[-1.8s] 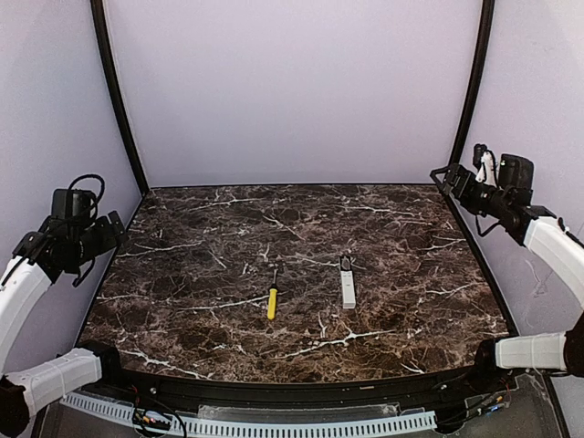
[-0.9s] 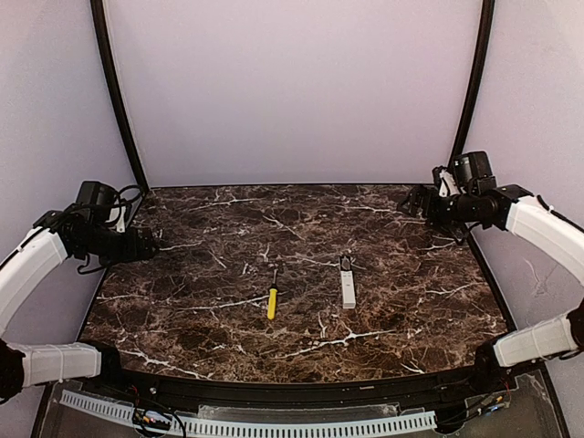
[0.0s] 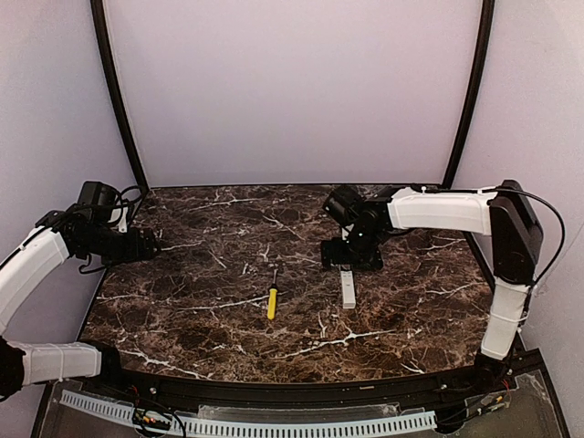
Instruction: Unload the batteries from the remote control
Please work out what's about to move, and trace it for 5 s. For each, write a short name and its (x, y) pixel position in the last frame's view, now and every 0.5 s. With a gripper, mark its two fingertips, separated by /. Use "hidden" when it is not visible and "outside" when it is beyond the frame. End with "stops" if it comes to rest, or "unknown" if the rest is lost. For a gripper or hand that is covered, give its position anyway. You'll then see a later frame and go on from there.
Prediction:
white remote control: (348, 282) (348, 282) (347, 281) (337, 276) (321, 262) (302, 239) (289, 221) (284, 222) (280, 226) (278, 228) (269, 213)
left gripper: (161, 250)/(157, 235) (160, 250)/(157, 234) (159, 249)/(156, 233) (163, 247)/(159, 231) (180, 234)/(179, 223) (213, 213)/(214, 208) (246, 203)/(248, 194) (262, 200)/(262, 193) (275, 199)/(274, 193) (278, 199)/(276, 194) (265, 185)/(261, 188)
right gripper: (327, 267)/(378, 269) (331, 286)/(373, 287) (339, 292)/(362, 293) (333, 289)/(354, 287) (321, 278)/(336, 273) (303, 259)/(310, 252) (292, 243)/(300, 239) (288, 245)/(296, 241) (285, 249)/(293, 244) (284, 237)/(289, 234) (284, 221)/(295, 211)

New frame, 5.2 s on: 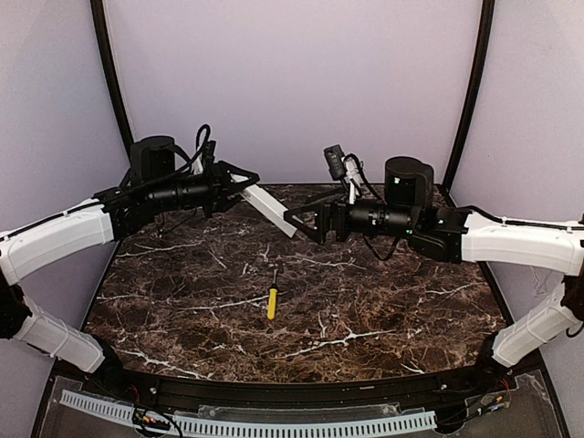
white remote control: (265, 206) (267, 193) (267, 193) (267, 193) (265, 203) (297, 195) (311, 205) (305, 219) (291, 220) (277, 222) (275, 222)
white battery cover: (263, 208) (266, 195) (266, 195) (266, 195) (264, 204) (296, 194) (311, 203) (305, 217) (291, 218) (277, 219) (275, 219)
left gripper: (259, 178)/(254, 185) (258, 169)/(248, 186) (258, 169)/(248, 186) (258, 169)/(248, 186) (257, 163)/(243, 198) (238, 166)/(237, 171) (239, 196)/(239, 206) (237, 196)/(238, 239) (240, 203)/(242, 241) (243, 209)/(246, 244) (243, 211)/(248, 238)
right gripper: (284, 215)/(297, 203) (267, 218)/(290, 199) (270, 211)/(289, 197) (274, 203)/(287, 196) (272, 212)/(284, 205) (304, 198)/(309, 193) (322, 204)/(327, 201) (320, 215)/(326, 218) (307, 215)/(312, 219) (293, 215)/(299, 220) (290, 215)/(296, 220)

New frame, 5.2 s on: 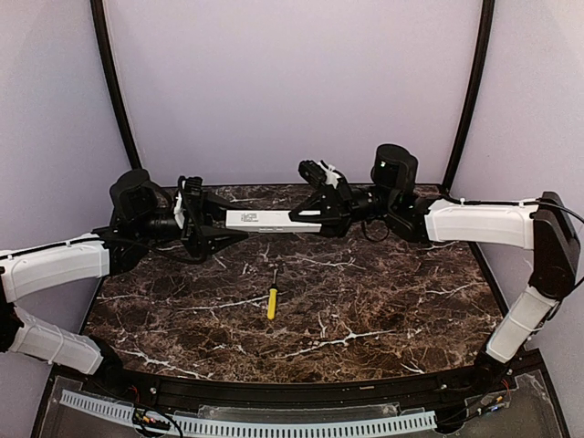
right gripper: (289, 215)/(296, 220) (288, 214)/(294, 218) (287, 214)/(293, 219) (287, 214)/(293, 219) (286, 213)/(293, 217) (286, 212)/(292, 216) (285, 212)/(292, 222) (287, 212)/(296, 233) stops

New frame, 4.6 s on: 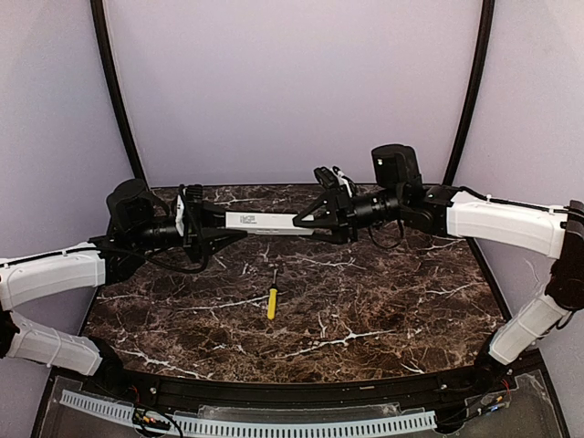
right gripper: (293, 222)/(298, 235) (295, 218)/(300, 230) (295, 216)/(300, 227) (292, 215)/(298, 230) (288, 215)/(296, 231) (287, 216)/(295, 229) (291, 220)/(298, 232) (298, 222)/(304, 235) (312, 222)/(316, 234) (334, 216)/(337, 228) (325, 214)/(329, 226)

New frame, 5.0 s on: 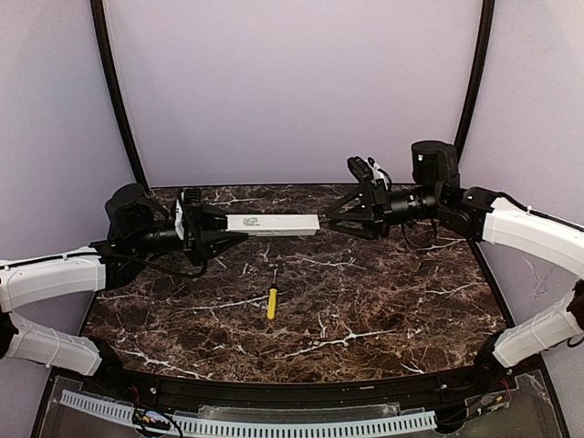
white battery cover: (273, 223) (274, 225) (274, 225) (274, 224) (274, 223) (274, 221) (273, 219) (273, 216) (268, 198) (300, 189) (338, 182)
right gripper: (325, 214)/(328, 226) (317, 215)/(322, 228) (314, 215)/(319, 228) (314, 216)/(319, 226) (315, 215)/(319, 224) (316, 215)/(318, 220) (315, 212)/(317, 216) (313, 207)/(316, 211) (310, 191)/(312, 196) (335, 186)/(337, 189) (365, 182)/(366, 185)

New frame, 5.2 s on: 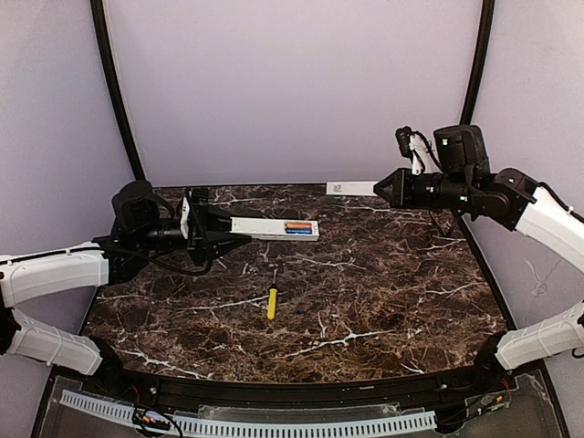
white remote control: (275, 229) (273, 234) (271, 231) (270, 230) (270, 230) (271, 237) (270, 238) (265, 233) (264, 227) stops
white battery cover: (353, 189) (364, 211) hidden hidden (352, 276) stops
left gripper: (247, 219)/(253, 239) (246, 223)/(251, 243) (245, 221)/(250, 241) (245, 220)/(250, 240) (245, 220)/(250, 240) (244, 226)/(249, 246) (241, 227)/(246, 247) (235, 222)/(240, 243) (233, 218)/(238, 239) stops
right gripper: (373, 188)/(375, 191) (375, 210)/(378, 213) (359, 253)/(364, 255) (354, 267)/(366, 267) (347, 259)/(363, 268) (334, 250)/(342, 252) (323, 234)/(326, 234) (300, 222)/(307, 238) (290, 214)/(299, 229) (289, 219)/(297, 230) (287, 220)/(296, 229)

